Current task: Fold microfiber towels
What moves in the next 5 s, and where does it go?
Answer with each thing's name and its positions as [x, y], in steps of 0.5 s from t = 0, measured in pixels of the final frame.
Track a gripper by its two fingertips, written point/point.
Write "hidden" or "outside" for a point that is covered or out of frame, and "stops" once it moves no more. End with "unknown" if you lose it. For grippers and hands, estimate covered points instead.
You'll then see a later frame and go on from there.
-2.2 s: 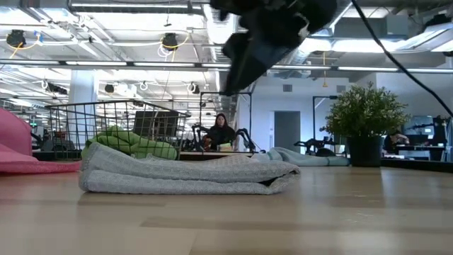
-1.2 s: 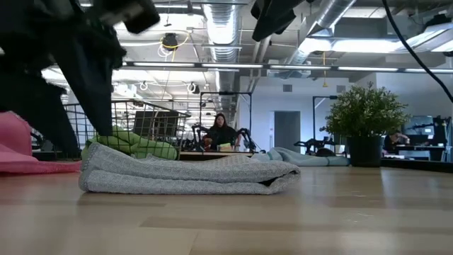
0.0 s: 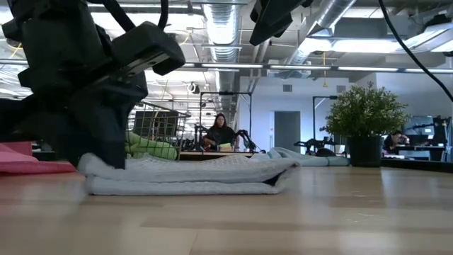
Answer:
gray towel: [188, 175] [173, 164] [150, 141] [146, 114] [154, 79] [150, 99] [143, 114] [138, 121] [136, 121] [135, 124] [134, 125]
robot's left gripper: [107, 203]/[116, 200] [122, 149]/[123, 149] [130, 102]/[130, 102] [138, 66]/[138, 66] [149, 38]/[149, 38] [130, 69]/[131, 69] [98, 100]/[98, 100] [105, 105]/[110, 106] [123, 87]/[131, 87] [134, 119]/[140, 120] [141, 114]/[146, 116]
robot's right gripper: [264, 24]/[252, 44] [279, 29]/[267, 46] [276, 41]/[266, 53] [260, 47]/[258, 59] [252, 49]/[252, 60] stops

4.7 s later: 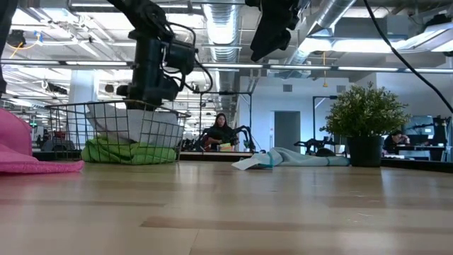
gray towel: [134, 125] [134, 125] [134, 125] [134, 125] [146, 128] [152, 130] stops
pink towel: [18, 149] [18, 149] [18, 149] [18, 149] [18, 149] [18, 149] [18, 149] [18, 152] [39, 160] [77, 164] [78, 164]
green towel: [129, 151] [129, 151] [129, 151] [129, 151] [137, 151] [142, 151] stops
robot's left gripper: [137, 128]/[142, 130] [142, 87]/[148, 87] [93, 59]/[101, 53] [106, 115]/[116, 114] [119, 122]/[128, 123] [100, 91]/[109, 84] [2, 116]/[19, 115] outside/[5, 170] [43, 179]/[54, 180] [127, 141]/[139, 131] [122, 37]/[134, 21]
robot's right gripper: [252, 50]/[252, 61] [252, 50]/[253, 61] [252, 50]/[253, 61] [252, 50]/[252, 61] [252, 50]/[252, 61] [260, 53]/[260, 63] [262, 53]/[260, 63] [263, 48]/[259, 59] [262, 46]/[259, 58] [263, 41]/[260, 55] [248, 78]/[229, 84]

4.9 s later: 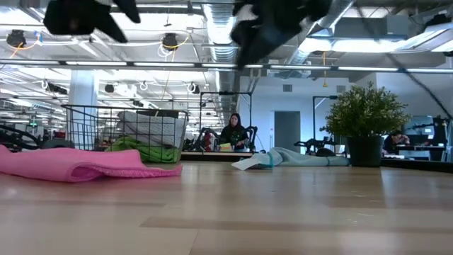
pink towel: [78, 164] [78, 164] [78, 164] [78, 164] [78, 164] [78, 164] [78, 164] [77, 164] [87, 165] [122, 164] [153, 164]
robot's left gripper: [127, 44]/[138, 27] [119, 23]/[131, 4] [118, 23]/[130, 4] [118, 23]/[130, 4] [118, 23]/[130, 4] [118, 23]/[130, 4] [117, 23]/[129, 4] [118, 23]/[130, 4] [115, 23]/[127, 3] [116, 22]/[127, 2] [120, 30]/[130, 11]
robot's right gripper: [254, 62]/[237, 71] [210, 129]/[190, 125] [184, 164]/[170, 151] [173, 164]/[164, 152] [173, 163]/[167, 158] [176, 163]/[170, 158] [178, 164]/[171, 159] [175, 182]/[168, 176] [182, 181]/[181, 180] [210, 106]/[210, 106] [224, 52]/[224, 52]

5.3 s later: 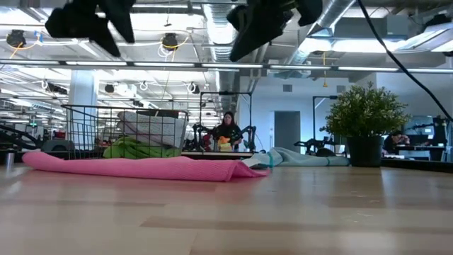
pink towel: [147, 168] [147, 168] [147, 168] [147, 168] [148, 168] [149, 168] [146, 154] [143, 140] [148, 132] [154, 125] [161, 118]
robot's left gripper: [121, 57]/[132, 45] [103, 103]/[115, 100] [136, 141]/[146, 137] [132, 152]/[139, 150] [131, 154]/[138, 155] [133, 168]/[139, 170] [142, 147]/[142, 147] [151, 91]/[151, 91] [153, 58]/[153, 58] [153, 56]/[153, 56] [155, 30]/[155, 30]
robot's right gripper: [232, 58]/[232, 58] [250, 45]/[250, 45] [251, 45]/[251, 45] [251, 48]/[250, 48] [250, 49]/[250, 49] [253, 51]/[253, 51] [262, 58]/[261, 58] [243, 64]/[241, 68] [191, 90]/[190, 96] [190, 104]/[187, 111] [217, 143]/[211, 148]

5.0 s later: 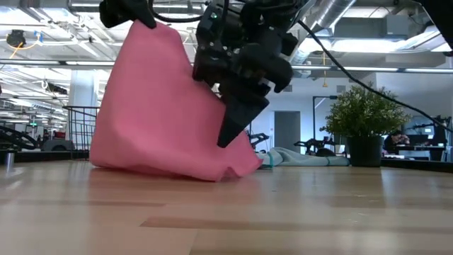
pink towel: [161, 118] [161, 116] [171, 112] [194, 99] [232, 84] [209, 94] [180, 109] [162, 125] [149, 141] [149, 154] [145, 173]
robot's left gripper: [154, 29]/[154, 29] [147, 27]/[147, 27] [144, 30]/[144, 30] [167, 30]/[167, 30] [185, 21]/[185, 21] [143, 32]/[143, 32] [82, 49]/[82, 49] [45, 77]/[45, 77] [58, 111]/[58, 111] [68, 117]/[69, 117] [72, 119]/[82, 118]
robot's right gripper: [220, 144]/[214, 150] [232, 151]/[228, 154] [259, 124]/[258, 124] [274, 66]/[274, 66] [296, 45]/[296, 45] [316, 75]/[316, 75] [325, 88]/[325, 88] [308, 116]/[308, 116] [280, 141]/[280, 141] [276, 148]/[274, 148] [282, 148]/[275, 149]

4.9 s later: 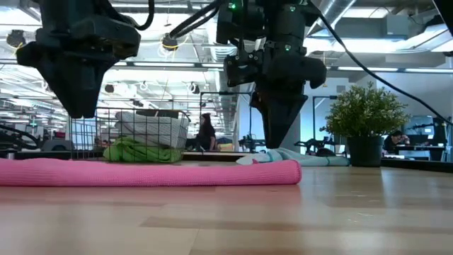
pink towel: [145, 173] [145, 173] [145, 173] [145, 173] [155, 171] [172, 167] [188, 163] [206, 162] [224, 163] [239, 165] [239, 167]
robot's left gripper: [76, 118]/[86, 118] [21, 104]/outside [6, 138]/outside [5, 162]/outside [6, 180]/outside [1, 166]/[0, 167] [124, 110]/[124, 110] [227, 113]/[227, 113] [254, 119]/[254, 119] [255, 120]/[250, 118] [181, 114]/[178, 108]
robot's right gripper: [274, 148]/[269, 148] [310, 144]/[300, 149] [306, 137]/[298, 142] [276, 57]/[270, 70] [276, 45]/[272, 58] [281, 43]/[277, 56] [284, 21]/[280, 35] outside/[289, 7] outside/[295, 1] stops

